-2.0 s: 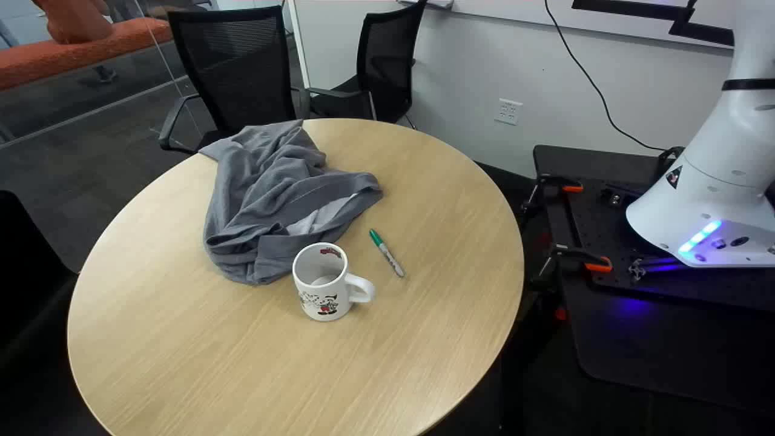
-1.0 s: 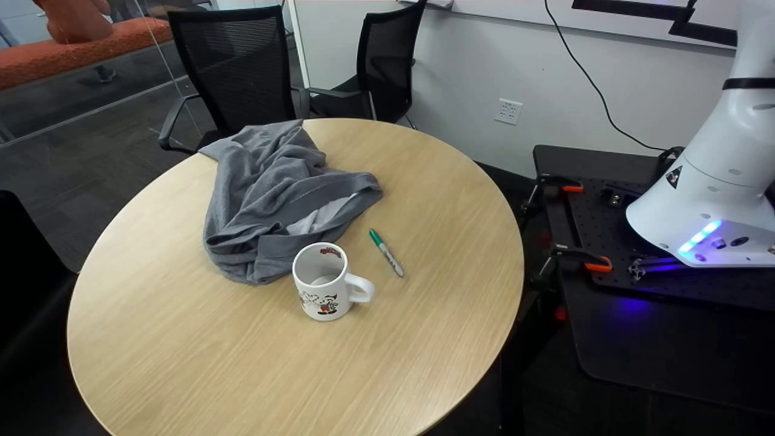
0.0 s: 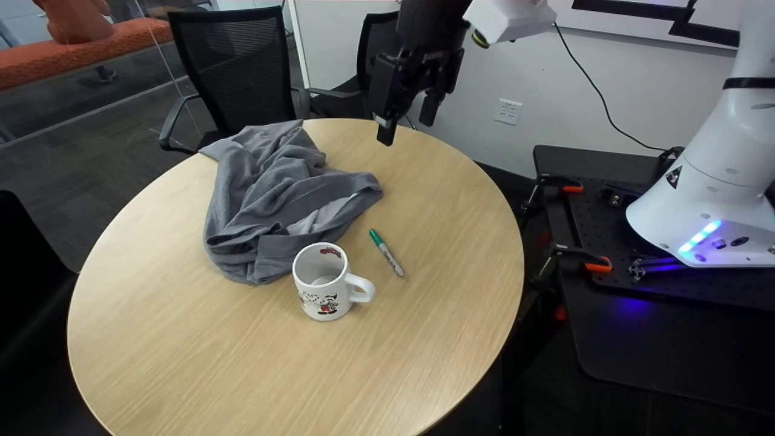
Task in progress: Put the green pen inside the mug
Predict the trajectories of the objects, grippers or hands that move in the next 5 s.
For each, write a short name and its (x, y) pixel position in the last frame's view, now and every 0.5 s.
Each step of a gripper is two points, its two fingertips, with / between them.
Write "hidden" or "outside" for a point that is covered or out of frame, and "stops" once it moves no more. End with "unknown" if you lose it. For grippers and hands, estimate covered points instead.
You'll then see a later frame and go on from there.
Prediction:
green-capped marker pen: (386, 253) (386, 253) (386, 253) (386, 253) (386, 253) (386, 253) (386, 253) (385, 253) (380, 251) (379, 236) (394, 191)
gripper: (421, 123)/(384, 141) (406, 169)/(364, 181) (402, 184)/(360, 195) (407, 191)/(365, 203) (413, 216)/(372, 229) (410, 225)/(371, 237) (402, 233)/(365, 245) (391, 244)/(373, 251) (383, 248)/(377, 250) (375, 232)/(369, 234) (390, 188)/(384, 192)

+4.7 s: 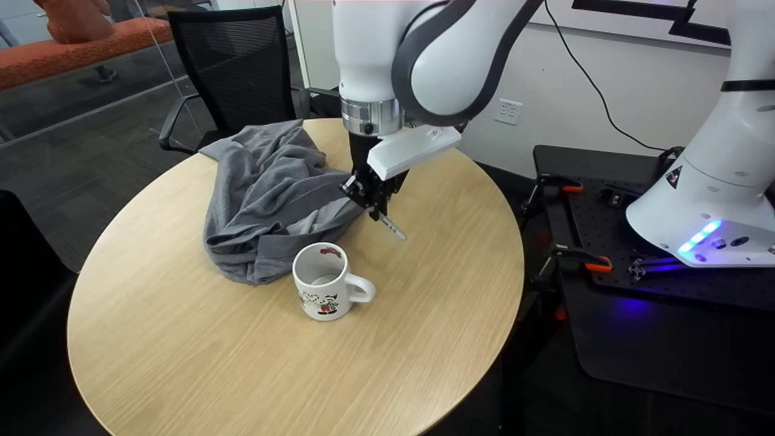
green-capped marker pen: (383, 218) (403, 167) (402, 155) (400, 146) (399, 143) (403, 148) (406, 154) (396, 168) (373, 188) (343, 206) (322, 223)
gripper: (380, 214)/(374, 217) (399, 162)/(393, 166) (405, 146)/(400, 150) (393, 143)/(389, 147) (390, 142)/(390, 145) (399, 150)/(403, 152) (399, 158)/(406, 159) (392, 167)/(400, 168) (367, 196)/(376, 196) (335, 214)/(345, 215) (315, 225)/(324, 226)

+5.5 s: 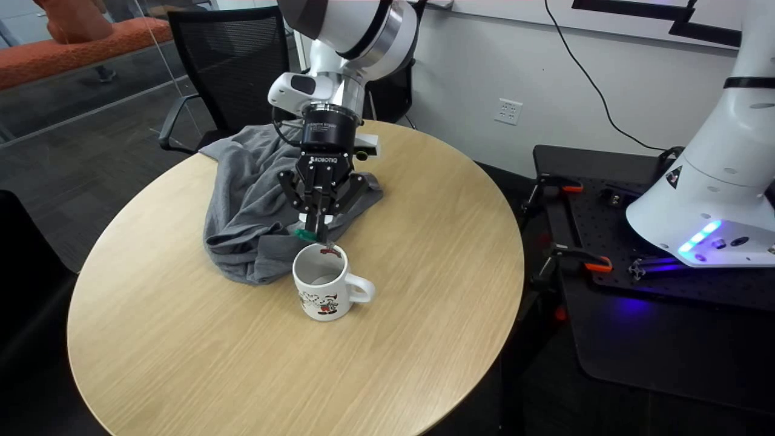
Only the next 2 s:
green-capped marker pen: (316, 239) (313, 250) (328, 274) stops
gripper: (311, 242)/(320, 242) (307, 253)/(316, 254) (288, 250)/(328, 253) (267, 213)/(334, 221) (274, 179)/(352, 194)

